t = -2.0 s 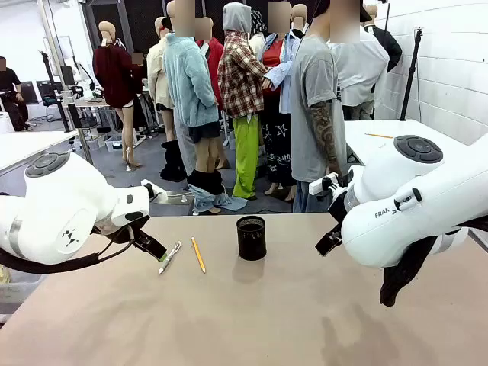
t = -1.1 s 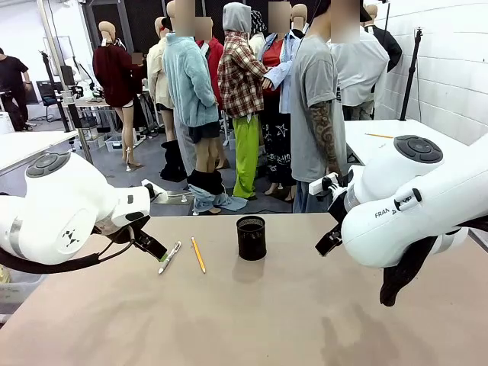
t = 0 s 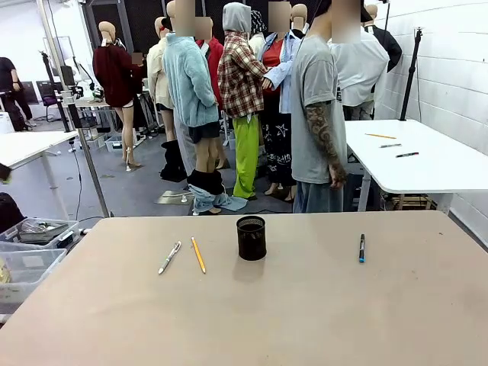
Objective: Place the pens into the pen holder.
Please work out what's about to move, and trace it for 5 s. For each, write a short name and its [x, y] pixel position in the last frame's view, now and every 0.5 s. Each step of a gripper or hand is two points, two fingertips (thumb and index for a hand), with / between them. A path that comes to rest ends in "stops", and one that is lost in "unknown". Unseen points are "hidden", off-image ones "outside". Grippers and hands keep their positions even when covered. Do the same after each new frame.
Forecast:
black marker with blue end: [362, 249] [362, 249] [362, 249] [362, 249] [362, 249] [362, 249] [362, 249] [362, 248] [360, 244] [358, 240] [341, 222]
yellow pencil: [380, 136] hidden hidden hidden hidden [380, 136] [380, 136] hidden hidden hidden [385, 107]
black marker with red end: [407, 155] hidden hidden hidden hidden [371, 113] [372, 110] [382, 113] [379, 112] [377, 112] [375, 111]
hand on the left: [344, 182]/[339, 188] outside outside outside outside [371, 111]/[370, 118] [371, 108]/[372, 115] [382, 111]/[381, 118] [382, 110]/[382, 116] stops
robot's left gripper: [4, 180]/outside outside outside stops
robot's right gripper: outside outside/[472, 147] [397, 199]/[365, 212] [388, 200]/[358, 213] [392, 222]/[362, 232] [382, 235]/[353, 237] [376, 243]/[348, 244] [376, 247]/[348, 250] [372, 249]/[358, 251] [366, 250]/[363, 250] [351, 222]/[349, 223]

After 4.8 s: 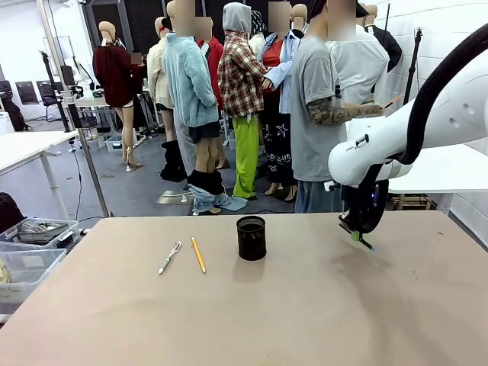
black marker with blue end: [357, 237] [318, 199] [279, 181] [259, 187] [245, 196] [245, 208] [248, 218] [248, 229] [249, 237] stops
yellow pencil: [385, 107] hidden hidden hidden hidden hidden hidden hidden [375, 103] [356, 109] [330, 116]
white and blue pen: hidden hidden hidden hidden [390, 146] hidden hidden hidden [377, 105] [356, 112] [329, 120]
black marker with red end: [375, 111] hidden hidden hidden hidden hidden hidden hidden [372, 106] [355, 112] [330, 120]
hand on the left: [382, 108]/[384, 113] outside outside outside [375, 110]/[374, 116] outside outside outside [375, 103]/[378, 110] [360, 106]/[364, 112] [334, 111]/[339, 117]
hand on the right: [366, 104]/[372, 108] outside outside outside [383, 146]/[392, 144] [382, 148]/[390, 147] outside outside outside outside [339, 124]/[346, 129]
robot's right gripper: [359, 238]/[356, 239] [319, 200]/[317, 202] [278, 185]/[278, 187] [254, 189]/[254, 190] [244, 197]/[245, 199] [244, 213]/[244, 214] [248, 217]/[249, 218] [265, 210]/[268, 216] [364, 200]/[356, 208] [475, 206]/[453, 209] outside/[480, 209]

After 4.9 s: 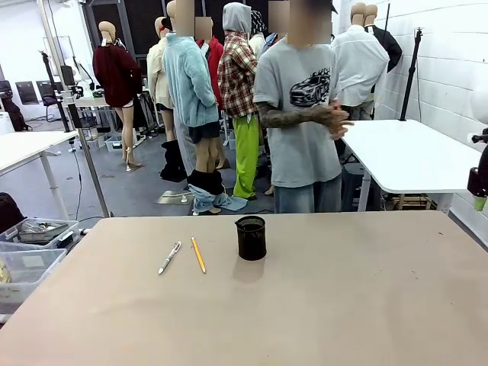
yellow pencil: [336, 114] [303, 121] [266, 127] [238, 132] [218, 136] [215, 138] [220, 142] [215, 143] [215, 145] [222, 153] [234, 186]
white and blue pen: [335, 119] [302, 124] [265, 130] [237, 135] [217, 139] [214, 142] [220, 146] [217, 148] [217, 152] [226, 168] [235, 198]
black marker with red end: [337, 119] [303, 124] [266, 130] [238, 135] [219, 139] [215, 143] [221, 148] [216, 150] [216, 153] [225, 164] [235, 192]
hand on the left: [340, 110]/[347, 115] [309, 116]/[309, 122] [270, 121]/[270, 129] [241, 126]/[242, 135] [221, 131]/[223, 139] [216, 133]/[218, 142] [222, 138]/[226, 147] [215, 141]/[222, 149] [214, 142]/[220, 150] [224, 146]/[232, 156] [238, 182]/[242, 199]
hand on the right: [343, 122]/[353, 124] [320, 135]/[316, 146] [298, 156]/[289, 168] [279, 170]/[271, 179] [262, 174]/[255, 182] [264, 176]/[256, 183] [281, 178]/[273, 185] [292, 180]/[283, 187] [290, 179]/[280, 187] [292, 179]/[282, 187] [296, 181]/[286, 188]
robot's left gripper: outside [60, 178]/[25, 165] [114, 188]/[85, 176] [119, 190]/[91, 180] [166, 220]/[143, 213] [170, 242]/[148, 235] [170, 248]/[148, 241] [177, 254]/[155, 247] [177, 260]/[159, 254] [170, 259]/[162, 257] [170, 260]/[167, 259]

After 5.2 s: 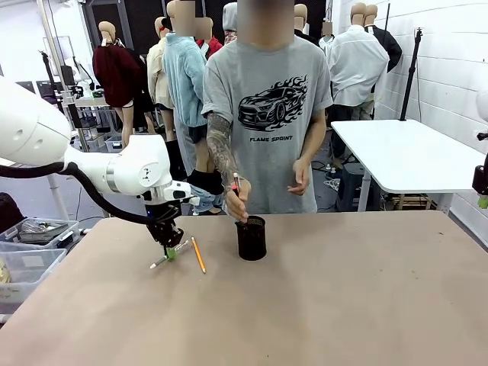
white pen with grey grip: [170, 254] [179, 228] [178, 202] [90, 191] [115, 174] [177, 167] [229, 168] [244, 183] [258, 198] [257, 226] [256, 232]
yellow pencil: [239, 200] [247, 224] [249, 230] stops
white and blue pen: [239, 210] [246, 230] [248, 234] stops
black marker with red end: [239, 204] [250, 231] [252, 238] stops
hand on the left: [243, 197]/[246, 217] [244, 191]/[228, 202] [240, 175]/[231, 186] [218, 204]/[213, 212] [212, 212]/[208, 218] [217, 212]/[213, 219] [223, 213]/[219, 220] stops
hand on the right: [297, 181]/[287, 189] [296, 183]/[286, 190] [298, 203]/[293, 207] [301, 210]/[304, 215] [295, 211]/[300, 217] [302, 211]/[306, 217] [310, 211]/[314, 217] stops
robot's left gripper: [171, 256]/[168, 255] [179, 228]/[178, 227] [189, 199]/[189, 198] [84, 194]/[85, 192] [105, 179]/[105, 177] [195, 162]/[195, 161] [238, 172]/[238, 171] [258, 196]/[259, 195] [263, 204]/[263, 203] [259, 211]/[260, 209] [248, 196]/[249, 191]

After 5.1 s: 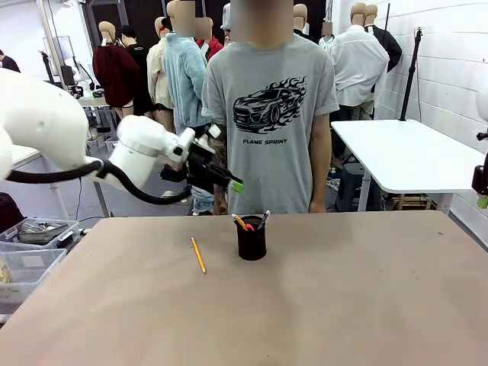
yellow pencil: [198, 255] [198, 255] [198, 255] [198, 255] [198, 255] [198, 255] [198, 255] [198, 255] [197, 255] [194, 255] [178, 246]
robot's left gripper: [240, 187]/[240, 181] [176, 163]/[169, 154] [144, 197]/[128, 187] [159, 222]/[141, 213] [175, 229]/[154, 223] [209, 239]/[187, 241] [204, 247]/[182, 249] [204, 251]/[183, 252] [200, 252]/[190, 252] [196, 252]/[194, 252] [182, 244]/[180, 244]

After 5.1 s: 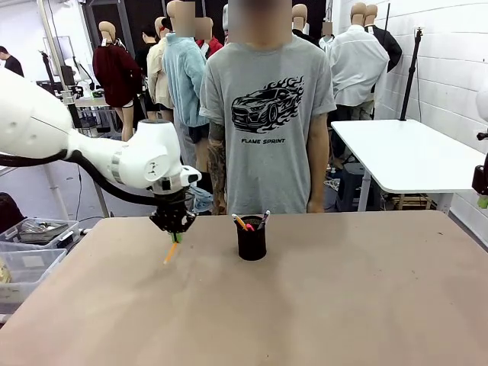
yellow pencil: [175, 244] [172, 226] [190, 215] [212, 197] [218, 184] [226, 175] [245, 184] [250, 187] [252, 201] [253, 217] [256, 225]
robot's left gripper: [178, 239]/[176, 239] [183, 219]/[181, 219] [185, 220]/[183, 219] [227, 177]/[226, 177] [209, 182]/[209, 181] [230, 173]/[230, 172] [246, 182]/[247, 181] [251, 184]/[252, 183] [255, 197]/[255, 196] [256, 208]/[257, 207] [253, 207]/[255, 201]

